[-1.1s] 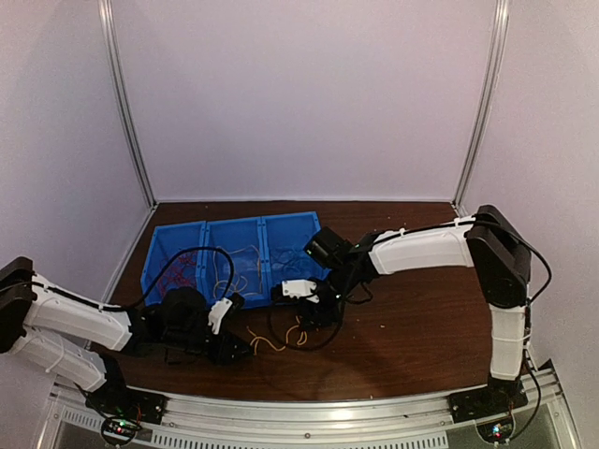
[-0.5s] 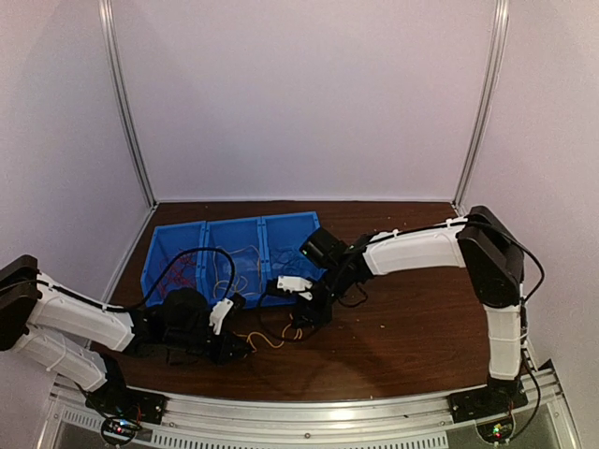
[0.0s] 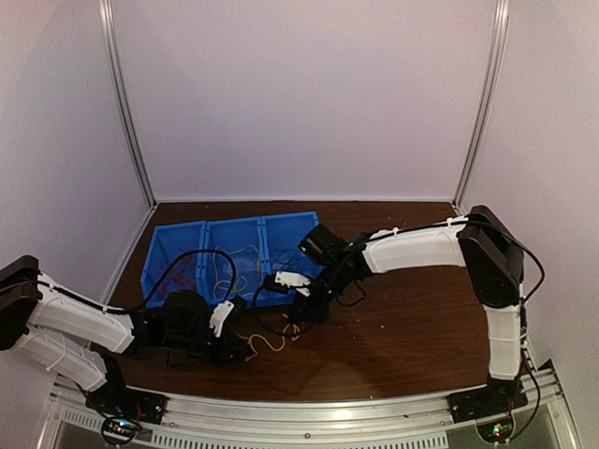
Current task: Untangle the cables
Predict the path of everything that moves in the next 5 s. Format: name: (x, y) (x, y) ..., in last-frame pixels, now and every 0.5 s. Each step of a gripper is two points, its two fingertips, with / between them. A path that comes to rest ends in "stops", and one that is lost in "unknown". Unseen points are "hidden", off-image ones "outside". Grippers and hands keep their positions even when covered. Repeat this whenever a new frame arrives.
yellow cable: (271, 341) (292, 288) (310, 276) (348, 295) (361, 327) (363, 323) (364, 321) (366, 319) (353, 291) (338, 261) (330, 253)
robot's left gripper: (252, 351)/(253, 351) (258, 349)/(258, 349) (264, 333)/(264, 333) (254, 321)/(263, 329) (296, 320)/(305, 327) (326, 326)/(332, 332) (317, 322)/(326, 331) (323, 325)/(325, 326) (287, 247)/(287, 247) (245, 245)/(245, 246) (227, 244)/(228, 244)
robot's right gripper: (290, 322)/(290, 321) (334, 222)/(334, 222) (361, 218)/(361, 218) (380, 249)/(380, 249) (397, 296)/(397, 296) (398, 294)/(398, 294) (399, 291)/(399, 291) (401, 288)/(401, 288) (429, 270)/(429, 270) (433, 264)/(433, 264) (434, 262)/(434, 262)

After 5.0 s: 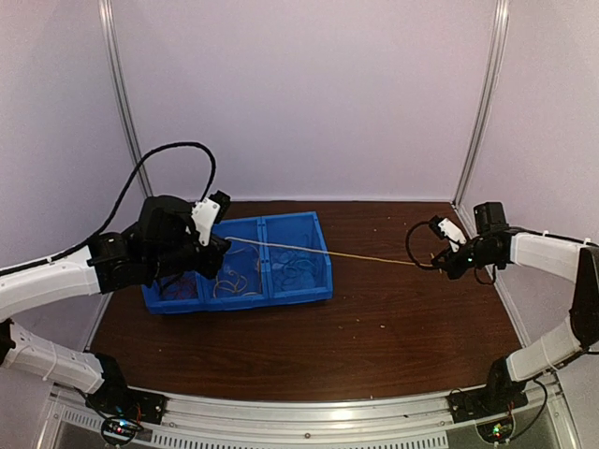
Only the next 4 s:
yellow cable: (330, 254) (318, 240) (241, 248) (223, 268) (233, 269) (238, 259) (241, 270) stops
robot's left gripper: (228, 243)/(228, 244) (225, 245)/(226, 245) (195, 233)/(196, 233) (192, 248)/(192, 248) (217, 237)/(217, 237) (227, 218)/(227, 218) (238, 257)/(238, 257) (228, 251)/(243, 253) (206, 206)/(231, 213)
robot's right gripper: (434, 262)/(434, 262) (410, 223)/(411, 223) (284, 220)/(284, 220) (244, 256)/(250, 241) (313, 243)/(318, 222) (410, 268)/(424, 248) (423, 253)/(439, 234) (423, 255)/(439, 235) (420, 223)/(444, 204)

